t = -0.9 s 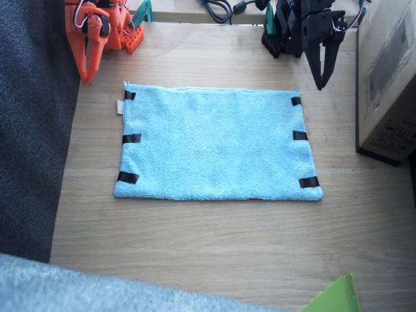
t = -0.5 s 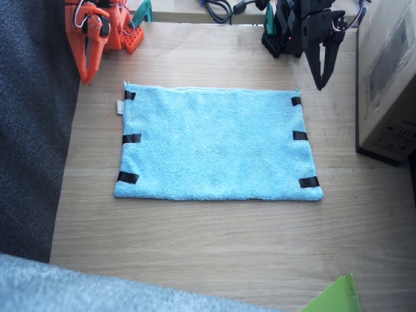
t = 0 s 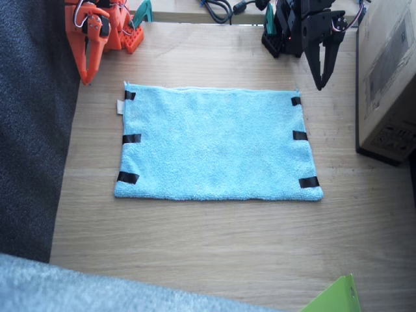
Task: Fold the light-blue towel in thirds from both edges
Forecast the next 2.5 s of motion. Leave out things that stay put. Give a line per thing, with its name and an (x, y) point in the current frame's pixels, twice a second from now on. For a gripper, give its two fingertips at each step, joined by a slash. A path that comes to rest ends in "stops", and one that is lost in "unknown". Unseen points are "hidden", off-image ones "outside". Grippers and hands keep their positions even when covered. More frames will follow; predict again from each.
left gripper: (84, 84)/(88, 83) (84, 84)/(88, 83) (82, 80)/(84, 79) (84, 97)/(87, 95) (98, 125)/(107, 121) (110, 130)/(128, 126)
right gripper: (320, 90)/(323, 87) (320, 90)/(323, 87) (324, 91)/(327, 88) (325, 102)/(329, 99) (322, 112)/(332, 110) (321, 109)/(337, 108)

